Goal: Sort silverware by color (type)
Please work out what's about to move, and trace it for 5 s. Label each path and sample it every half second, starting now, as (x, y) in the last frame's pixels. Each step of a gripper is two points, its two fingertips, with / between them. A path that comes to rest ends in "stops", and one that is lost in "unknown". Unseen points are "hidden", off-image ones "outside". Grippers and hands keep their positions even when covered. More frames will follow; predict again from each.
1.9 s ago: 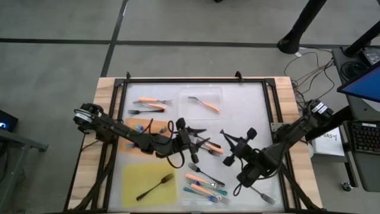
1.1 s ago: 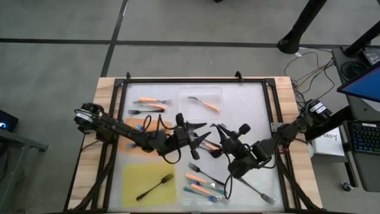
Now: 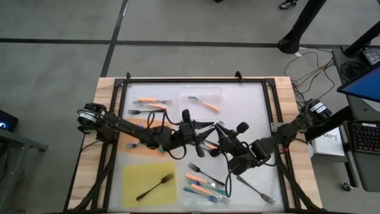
iridescent fork: (216, 126) (216, 126) (213, 124) (201, 115) hidden hidden hidden hidden hidden hidden hidden
orange tray: (144, 137) (144, 137) (144, 137) (144, 137) (142, 137) (147, 135) (147, 127) stops
iridescent fork: (150, 138) (150, 138) (150, 138) (149, 138) (148, 139) (148, 144) (141, 133) stops
robot's left gripper: (214, 123)/(216, 127) (215, 123)/(215, 123) (213, 121)/(213, 121) (186, 108)/(186, 108) (157, 114)/(157, 114) (159, 116)/(159, 116) (158, 117)/(158, 117) (160, 116)/(160, 116) (159, 113)/(159, 113) (149, 116)/(149, 116) (148, 118)/(148, 119)
robot's right gripper: (216, 124)/(216, 124) (216, 124)/(216, 124) (212, 128)/(215, 125) (217, 136)/(219, 131) (224, 133)/(227, 129) stops

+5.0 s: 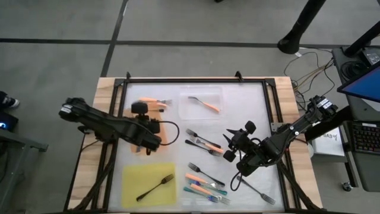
iridescent fork: hidden (153, 128) hidden hidden hidden hidden hidden hidden hidden hidden (159, 139)
orange tray: (147, 130) (147, 129) (147, 129) (147, 129) (147, 129) (147, 129) (148, 130) (152, 135) stops
iridescent fork: hidden hidden hidden hidden (138, 133) (138, 133) (140, 135) (146, 144) (146, 144) (146, 144) hidden
iridescent fork: (140, 134) (140, 134) (141, 134) (141, 134) (141, 134) (141, 134) (143, 136) (149, 142) stops
robot's left gripper: (148, 118)/(148, 119) (144, 127)/(143, 133) (150, 147)/(150, 153) (151, 149)/(151, 154) (154, 145)/(155, 150) (154, 145)/(155, 149) (159, 147)/(159, 147) (173, 143)/(173, 143) (169, 149)/(169, 149) (150, 146)/(149, 150) (148, 152)/(147, 156)

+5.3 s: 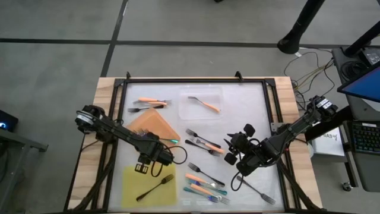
iridescent fork: (159, 139) (147, 140) (156, 142) (155, 140) stops
orange tray: (151, 135) (140, 138) (149, 142) stops
iridescent fork: hidden (137, 150) (151, 155) stops
iridescent fork: (151, 143) (141, 147) (153, 150) (153, 148) stops
black fork: (256, 190) (256, 190) (256, 190) (256, 190) (256, 190) (256, 190) (256, 190) (256, 190) (256, 190) (256, 190) (254, 181)
robot's left gripper: (147, 153)/(145, 157) (148, 158)/(148, 159) (166, 157)/(166, 157) (166, 156)/(166, 156) (166, 154)/(166, 156) (178, 160)/(177, 163) (196, 170)/(194, 175) (194, 172)/(193, 176) (194, 172)/(192, 176) (193, 173)/(192, 177) (190, 174)/(189, 178)
robot's right gripper: (224, 139)/(227, 135) (224, 139)/(227, 135) (224, 138)/(226, 135) (224, 138)/(226, 134) (224, 138)/(227, 134) (229, 150)/(231, 146) (252, 183)/(255, 180) (260, 191)/(262, 188) (256, 193)/(257, 189) (255, 189)/(256, 187) (253, 181)/(253, 181)

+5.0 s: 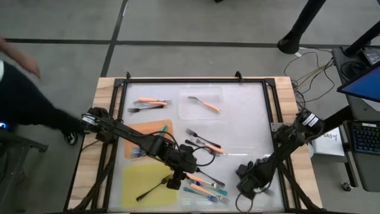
black fork: (256, 182) (234, 161) (215, 140) (204, 124) (202, 112) (200, 105) (197, 105) (197, 104) (198, 104) (196, 102) (182, 121)
robot's left gripper: (190, 174)/(189, 178) (187, 159)/(188, 163) (196, 139)/(198, 143) (192, 127)/(196, 130) (181, 107)/(183, 110) (190, 106)/(191, 109) (195, 105)/(197, 109) (195, 99)/(197, 103) (197, 100)/(197, 100) (196, 99)/(196, 99) (190, 109)/(190, 109)
robot's right gripper: (254, 183)/(254, 183) (233, 160)/(233, 160) (211, 138)/(211, 138) (203, 125)/(203, 125) (203, 114)/(203, 114) (203, 107)/(203, 107) (199, 108)/(199, 108) (198, 107)/(198, 107) (198, 106)/(198, 106) (197, 109)/(199, 105) (203, 113)/(206, 107)

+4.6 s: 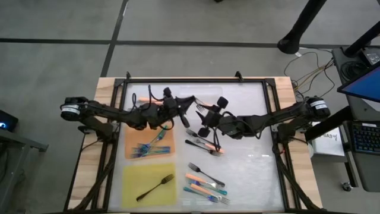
black fork: (196, 102) (177, 127) (159, 153) (140, 179) (142, 178) (151, 186) (153, 193) stops
robot's left gripper: (195, 97)/(195, 97) (188, 122)/(188, 122) (166, 154)/(166, 154) (149, 174)/(149, 174) (150, 174)/(150, 174) (155, 180)/(155, 182) (164, 171)/(164, 175) (164, 169)/(164, 173) (163, 167)/(162, 171) (161, 165)/(160, 169) (165, 162)/(165, 166)
robot's right gripper: (196, 111)/(199, 106) (207, 112)/(210, 107) (208, 114)/(212, 109) (208, 113)/(211, 108) (208, 113)/(211, 108) (209, 115)/(212, 111) (207, 130)/(209, 126) (204, 136)/(206, 132) (201, 139)/(203, 136) stops

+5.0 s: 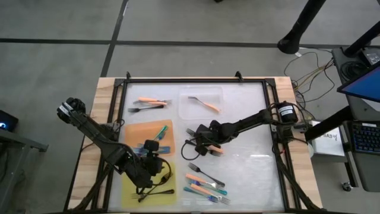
black fork: (203, 139) (202, 134) (193, 121) (186, 109) (182, 106) (181, 106) (181, 106) (172, 102) (169, 139) (150, 170) (145, 177)
robot's left gripper: (165, 162)/(165, 166) (166, 160)/(166, 164) (167, 144)/(167, 148) (163, 109)/(165, 111) (167, 103)/(169, 106) (166, 95)/(169, 96) (170, 97)/(170, 97) (161, 91)/(161, 91) (163, 125)/(163, 125) (141, 156)/(141, 156) (141, 169)/(141, 169)
robot's right gripper: (202, 138)/(203, 136) (202, 133)/(202, 133) (191, 124)/(191, 124) (186, 106)/(186, 106) (180, 105)/(180, 105) (180, 105)/(180, 105) (179, 105)/(180, 104) (183, 107)/(185, 102) (201, 105)/(203, 101) stops

